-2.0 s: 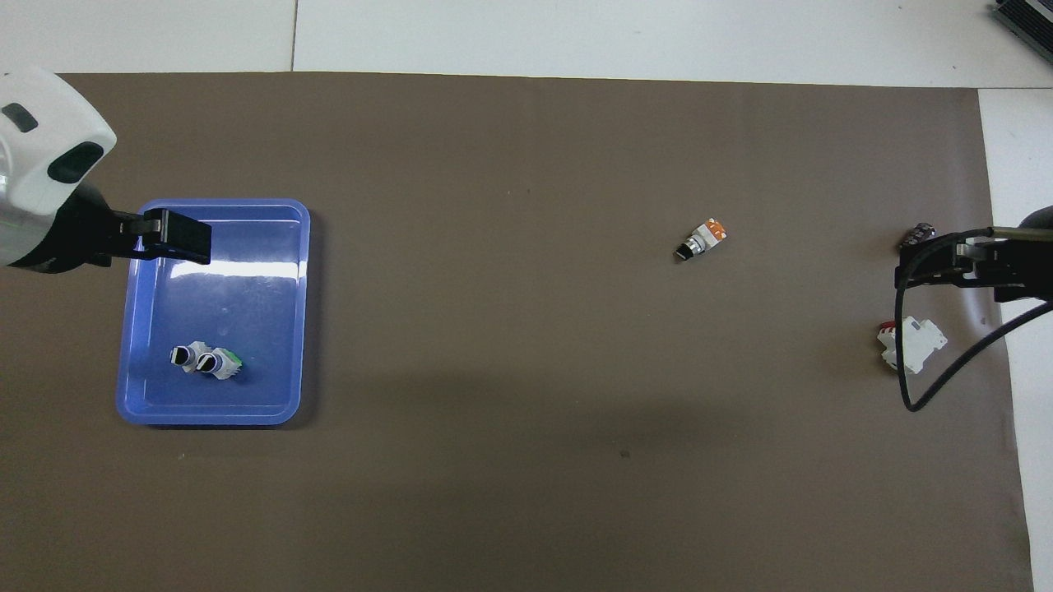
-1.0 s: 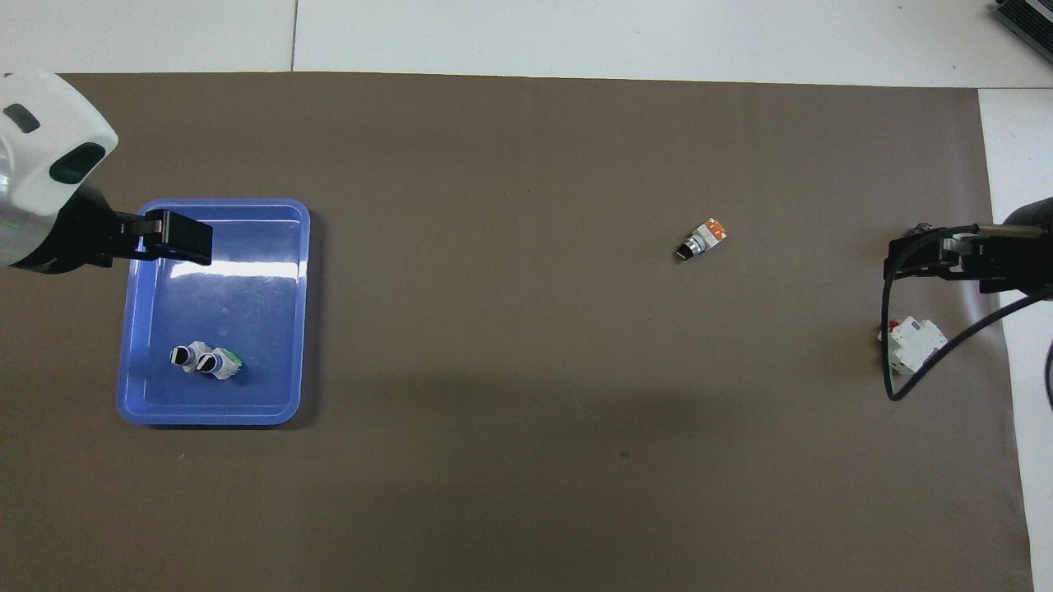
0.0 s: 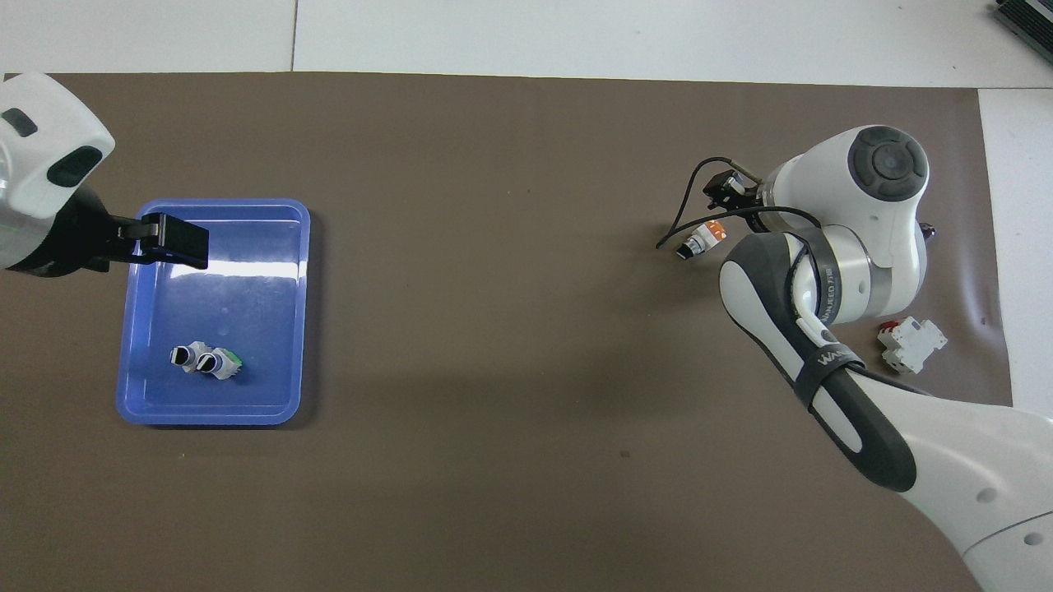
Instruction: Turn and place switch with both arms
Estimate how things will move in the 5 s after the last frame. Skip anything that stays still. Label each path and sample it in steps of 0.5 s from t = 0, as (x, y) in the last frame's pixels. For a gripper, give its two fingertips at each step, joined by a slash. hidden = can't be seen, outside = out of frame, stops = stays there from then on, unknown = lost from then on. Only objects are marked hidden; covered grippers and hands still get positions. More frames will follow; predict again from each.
small rotary switch with black knob: (703, 238) (703, 239) (704, 241) (686, 230) (605, 222) (485, 243) (446, 255) (440, 253) stops
robot's left gripper: (197, 257)/(104, 260) (198, 259)/(104, 262) (198, 261)/(104, 264) (201, 268)/(109, 270) (247, 285)/(168, 291) (327, 280)/(279, 308) (400, 254)/(375, 293) (404, 250)/(388, 282) (417, 244)/(405, 270) (412, 244)/(407, 255) (408, 227)/(399, 248)
robot's right gripper: (755, 242)/(710, 204) (724, 257)/(685, 217) (714, 249)/(697, 230) (684, 234)/(672, 211) (556, 245)/(552, 213) (471, 268)/(470, 235) (435, 280)/(433, 245) (432, 275)/(431, 240) stops

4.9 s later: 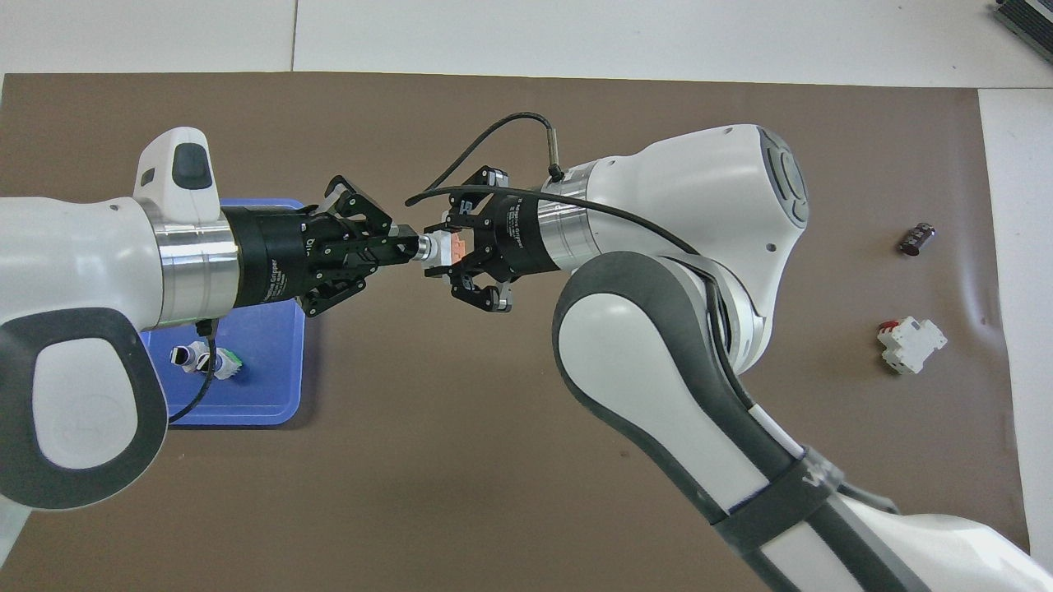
robot's left gripper: (409, 235)/(403, 249) (407, 225)/(398, 246) (405, 226)/(396, 243) (404, 227)/(397, 241) (402, 231)/(398, 238) (404, 233)/(400, 240) (403, 235)/(401, 244) (403, 239)/(402, 249) (402, 243)/(404, 252) (400, 249)/(405, 256) (397, 258)/(403, 261)

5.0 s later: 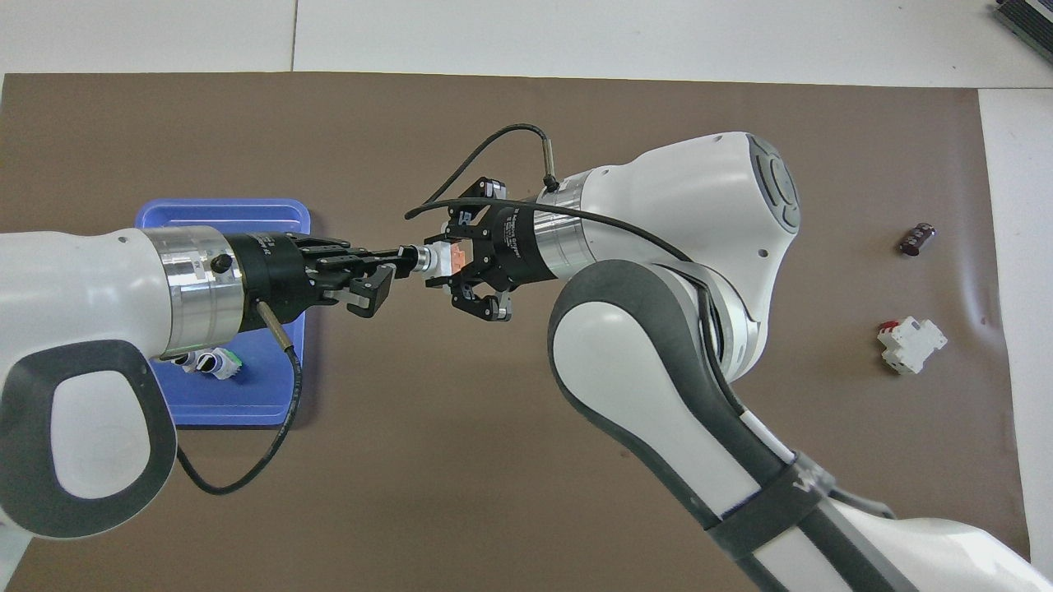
small rotary switch with black knob: (436, 258) (433, 260) (431, 261) (403, 275) (407, 283) (393, 306) (362, 321) (317, 327) (264, 328) (231, 332) (227, 334)
robot's left gripper: (397, 258)/(403, 261) (393, 260)/(400, 263) (387, 264)/(394, 266) (381, 281)/(387, 285) (381, 281)/(386, 288) (368, 297)/(372, 305) (341, 314)/(341, 323) (287, 316)/(283, 324) (245, 320)/(238, 325) (209, 320)/(200, 322) (209, 326)/(201, 327)
robot's right gripper: (432, 281)/(430, 245) (428, 282)/(427, 247) (428, 281)/(426, 244) (513, 285)/(491, 204) (695, 252)/(634, 214) (854, 246)/(774, 228) (1032, 264)/(935, 252) (1033, 279)/(939, 265) (1026, 286)/(932, 273) (1015, 291)/(920, 280) (1015, 292)/(920, 280)

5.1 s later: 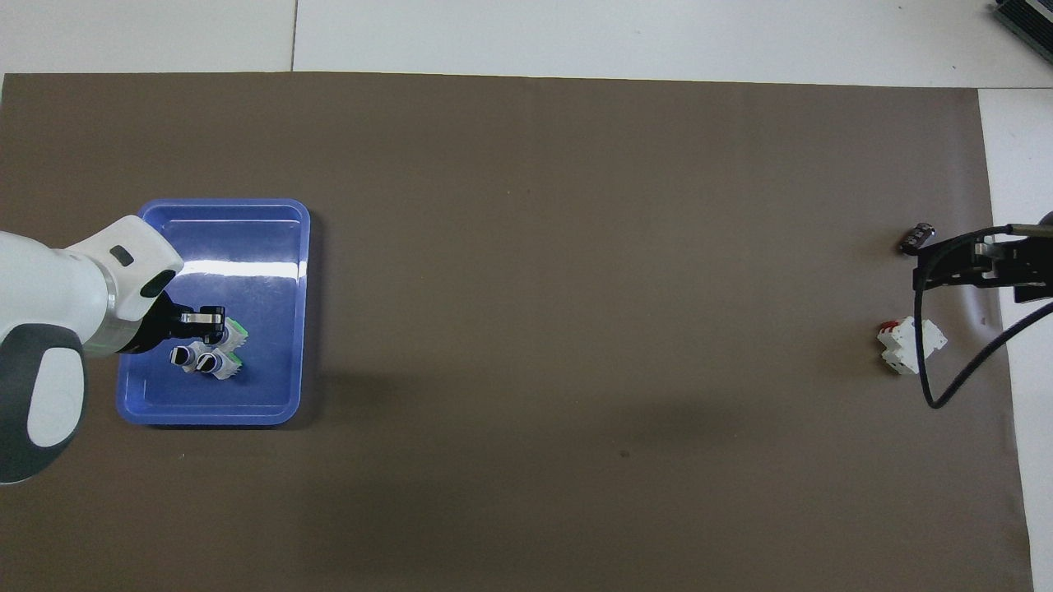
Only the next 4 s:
small rotary switch with black knob: (227, 334) (250, 335) (254, 338) stops
robot's left gripper: (214, 326)/(206, 326) (242, 332)/(235, 332) (247, 329)/(231, 325) (193, 281)/(158, 272) (147, 291)/(105, 277) (149, 276)/(104, 269) (138, 263)/(96, 261) (156, 260)/(90, 258) (164, 253)/(73, 244)

